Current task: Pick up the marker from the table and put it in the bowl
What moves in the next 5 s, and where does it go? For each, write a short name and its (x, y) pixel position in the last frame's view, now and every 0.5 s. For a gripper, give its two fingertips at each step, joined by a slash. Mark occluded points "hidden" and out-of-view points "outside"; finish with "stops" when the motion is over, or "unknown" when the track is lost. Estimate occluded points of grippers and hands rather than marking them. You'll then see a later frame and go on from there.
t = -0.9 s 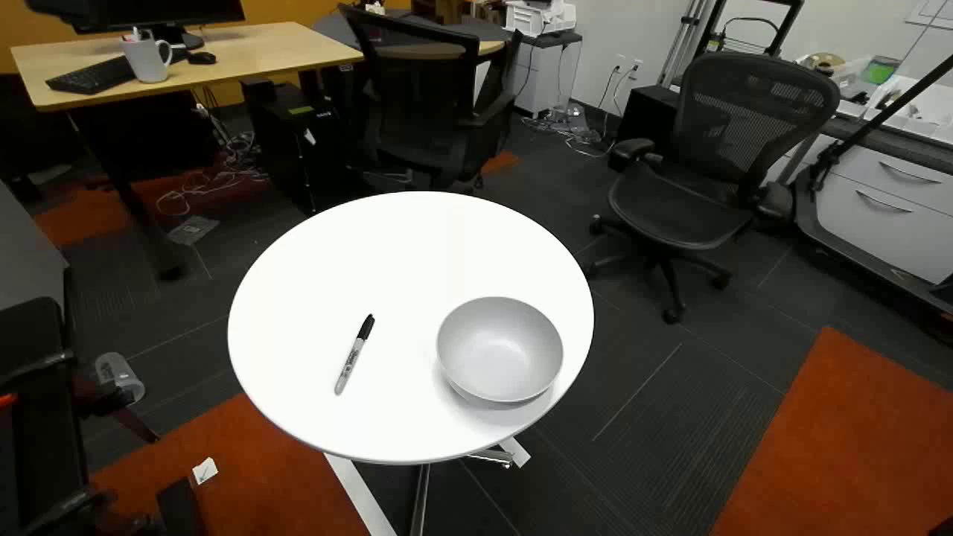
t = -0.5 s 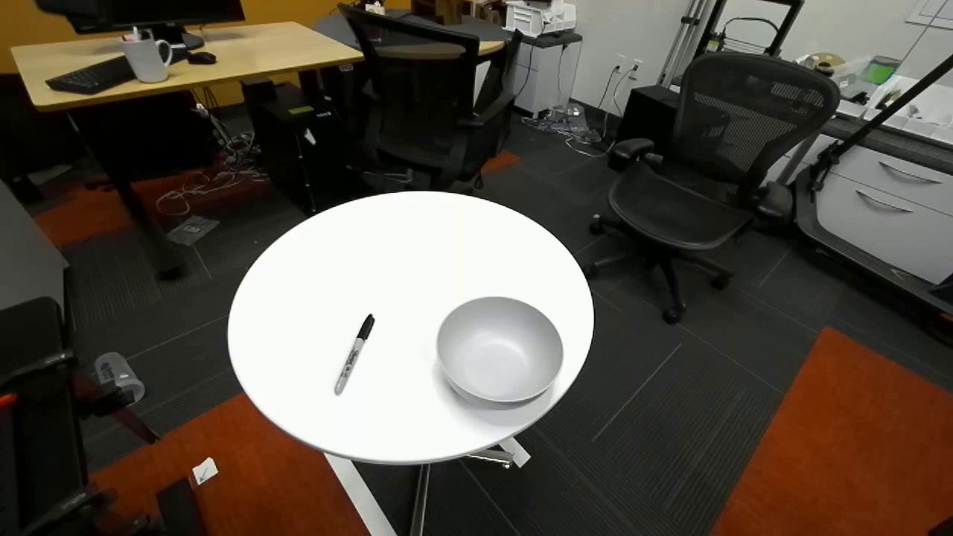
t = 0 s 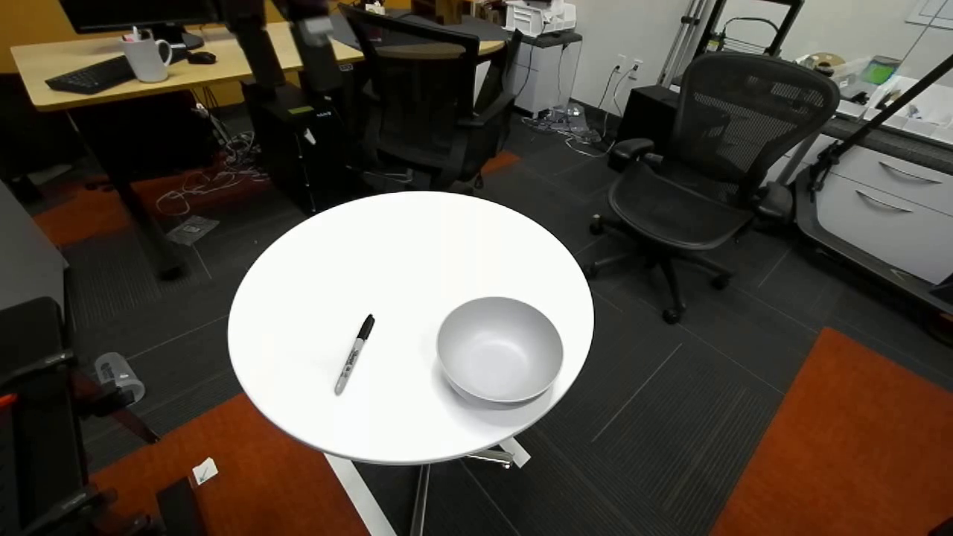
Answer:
gray marker with black cap: (354, 354) (354, 354) (354, 354) (354, 354) (354, 354) (354, 354) (354, 354) (381, 336) (417, 310) (453, 285) (508, 304)
gripper: (334, 86)/(280, 84) (396, 231)/(335, 210) (391, 294)/(331, 274) (400, 326)/(341, 309) (403, 333)/(347, 316) (403, 338)/(350, 322) (397, 344)/(346, 326) (383, 345)/(357, 336) (382, 337)/(374, 334) (455, 270)/(446, 268) (550, 286)/(540, 283)

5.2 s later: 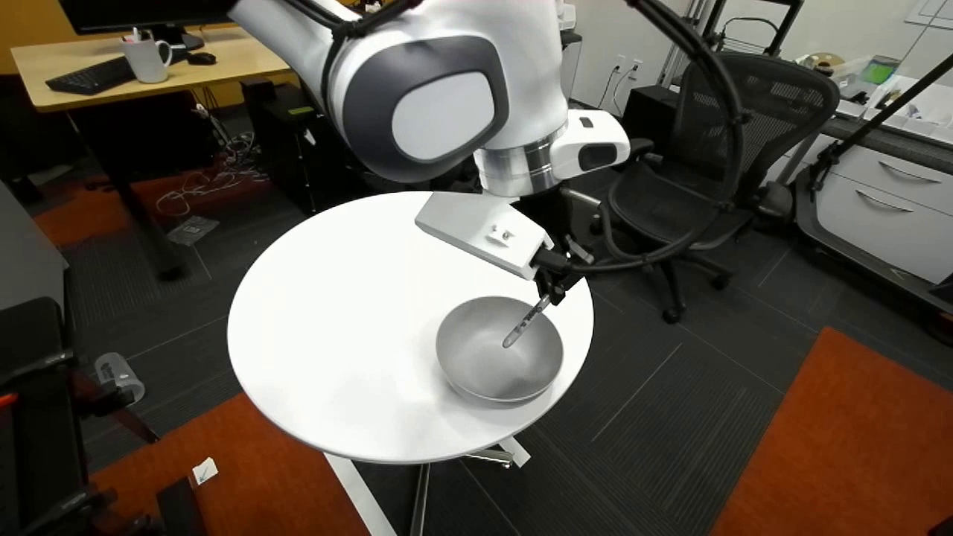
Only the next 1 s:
gray marker with black cap: (532, 316) (528, 324) (490, 363)
gripper: (558, 298)/(549, 294) (555, 306)/(546, 302) (539, 312)/(516, 299)

